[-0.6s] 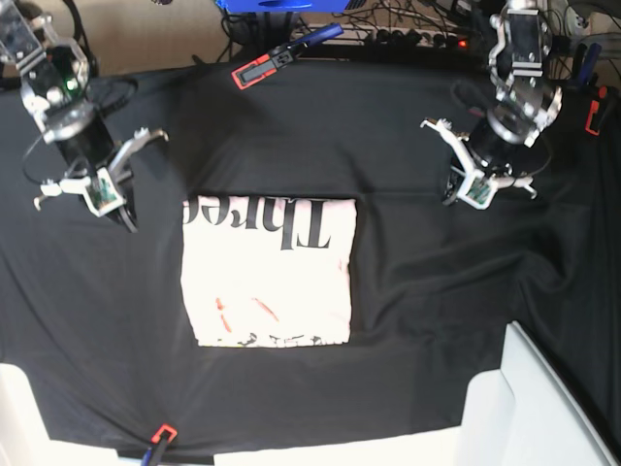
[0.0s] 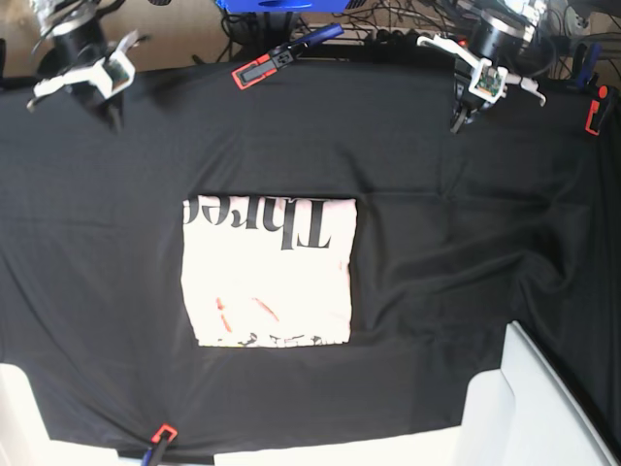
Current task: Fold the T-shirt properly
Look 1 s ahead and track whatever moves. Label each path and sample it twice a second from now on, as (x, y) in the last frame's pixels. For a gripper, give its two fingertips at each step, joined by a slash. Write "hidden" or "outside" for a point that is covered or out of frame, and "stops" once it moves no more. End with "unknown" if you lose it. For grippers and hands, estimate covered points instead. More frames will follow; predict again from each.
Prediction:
robot's left gripper: (456, 124)/(455, 124) (450, 27)/(450, 27) (430, 8)/(430, 8)
robot's right gripper: (119, 124)/(118, 124) (127, 37)/(127, 37) (136, 14)/(136, 14)

